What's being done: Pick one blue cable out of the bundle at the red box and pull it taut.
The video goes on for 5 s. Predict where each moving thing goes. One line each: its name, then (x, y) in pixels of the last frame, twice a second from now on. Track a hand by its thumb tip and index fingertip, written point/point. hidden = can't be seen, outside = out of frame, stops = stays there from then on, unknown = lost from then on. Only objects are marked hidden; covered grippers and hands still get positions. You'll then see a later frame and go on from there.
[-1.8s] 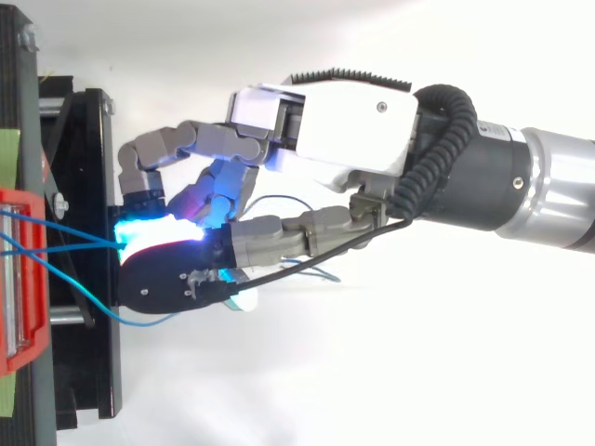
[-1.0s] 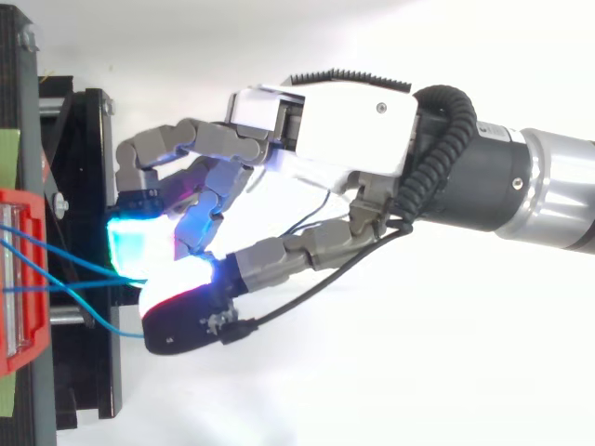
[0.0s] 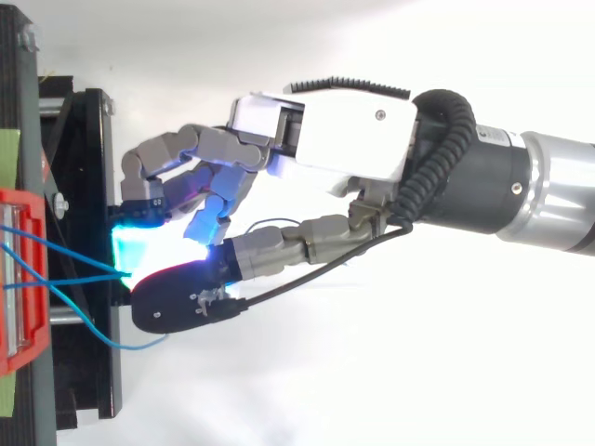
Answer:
blue cable: (175, 266) (179, 265) (183, 264) (186, 263) (186, 262) (186, 263) (186, 261) (186, 260) (187, 258) (189, 246) (186, 228)
five-fingered robot hand: (132, 286)/(147, 286) (143, 305)/(154, 291) (155, 323)/(161, 296) (156, 327)/(164, 299) (143, 310)/(161, 299) (165, 334)/(164, 303) (145, 314)/(158, 303) (133, 299)/(155, 301) (136, 299)/(156, 299) (141, 290)/(161, 287) (132, 271)/(157, 270)

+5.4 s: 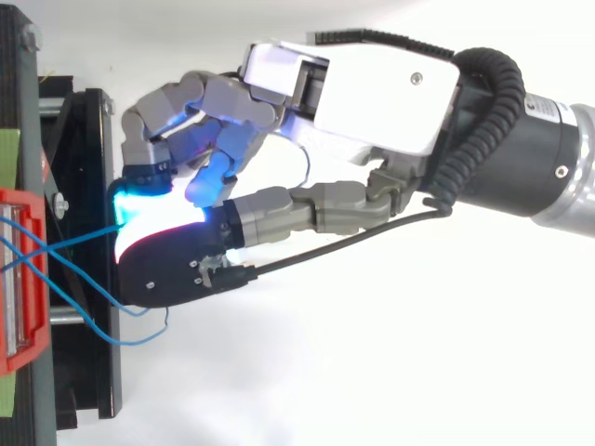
blue cable: (182, 214) (184, 220) (186, 227) (181, 227) (178, 227) (180, 226) (183, 224) (187, 221) (188, 224) (188, 229) (188, 231)
five-fingered robot hand: (116, 256)/(146, 257) (118, 265)/(146, 262) (120, 275)/(147, 268) (116, 258)/(145, 265) (118, 261)/(143, 262) (118, 262)/(145, 261) (115, 259)/(149, 260) (113, 256)/(152, 258) (113, 264)/(155, 258) (116, 278)/(157, 260) (117, 279)/(156, 261)

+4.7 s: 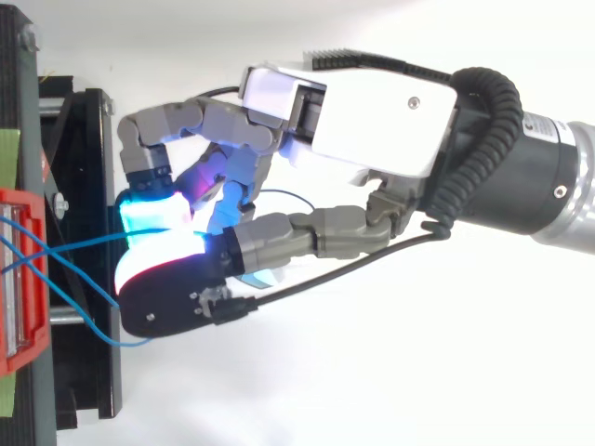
blue cable: (188, 231) (188, 231) (188, 231) (189, 234) (190, 238) (191, 242) (193, 249) (201, 254) (199, 254) (199, 255) (205, 255)
five-fingered robot hand: (117, 284)/(158, 260) (117, 275)/(155, 262) (115, 264)/(148, 263) (114, 261)/(144, 265) (116, 265)/(142, 267) (117, 269)/(141, 270) (127, 300)/(144, 274) (133, 322)/(148, 277) (125, 297)/(147, 276) (124, 292)/(147, 276) (142, 290)/(165, 274)

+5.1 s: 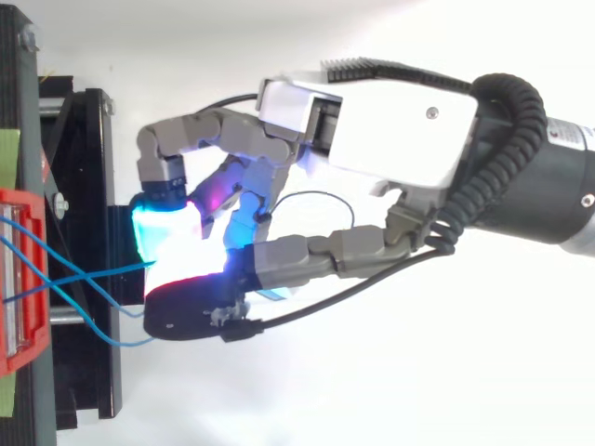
blue cable: (206, 255) (209, 265) (198, 266) (203, 275) (205, 290) (205, 299) (210, 318) stops
five-fingered robot hand: (146, 289)/(170, 274) (186, 289)/(201, 282) (190, 284)/(175, 283) (194, 301)/(171, 290) (196, 325)/(177, 304) (196, 328)/(182, 315) (196, 350)/(186, 333) (197, 351)/(194, 334) (197, 351)/(194, 334) (195, 354)/(192, 336) (194, 356)/(191, 342)

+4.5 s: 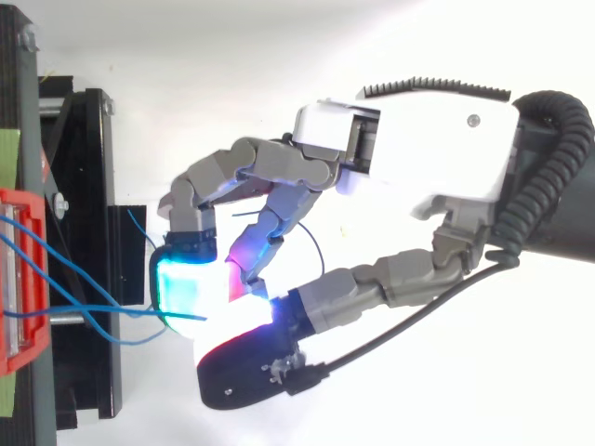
blue cable: (210, 319) (211, 321) (212, 322) (214, 314) (216, 316) (216, 318) (218, 320) (218, 320) (220, 318) (224, 321) (229, 327)
five-fingered robot hand: (195, 354)/(192, 336) (194, 356)/(191, 342) (192, 359)/(189, 348) (205, 340)/(192, 348) (205, 347)/(195, 351) (207, 352)/(197, 353) (206, 354)/(197, 355) (206, 355)/(200, 356) (205, 356)/(206, 357) (207, 360)/(212, 356) (210, 366)/(218, 354)

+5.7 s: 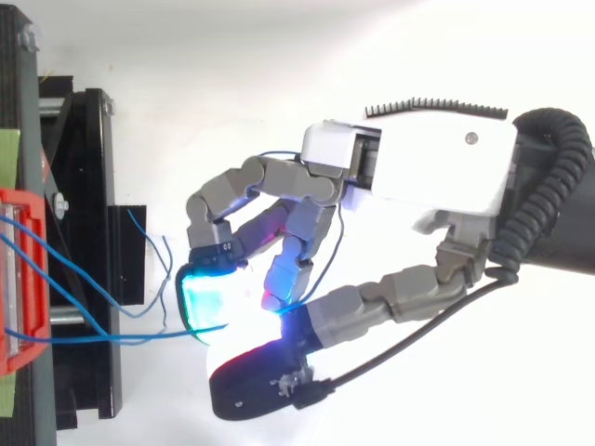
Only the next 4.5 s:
blue cable: (231, 325) (231, 324) (231, 325) (236, 322) (236, 322) (232, 320) (234, 320) (234, 312) (231, 308) (231, 301)
five-fingered robot hand: (208, 365)/(217, 345) (209, 367)/(217, 344) (212, 374)/(221, 346) (208, 379)/(225, 344) (202, 370)/(225, 344) (198, 359)/(223, 342) (203, 360)/(229, 341) (211, 351)/(235, 329) (218, 345)/(234, 319) (221, 335)/(237, 309)

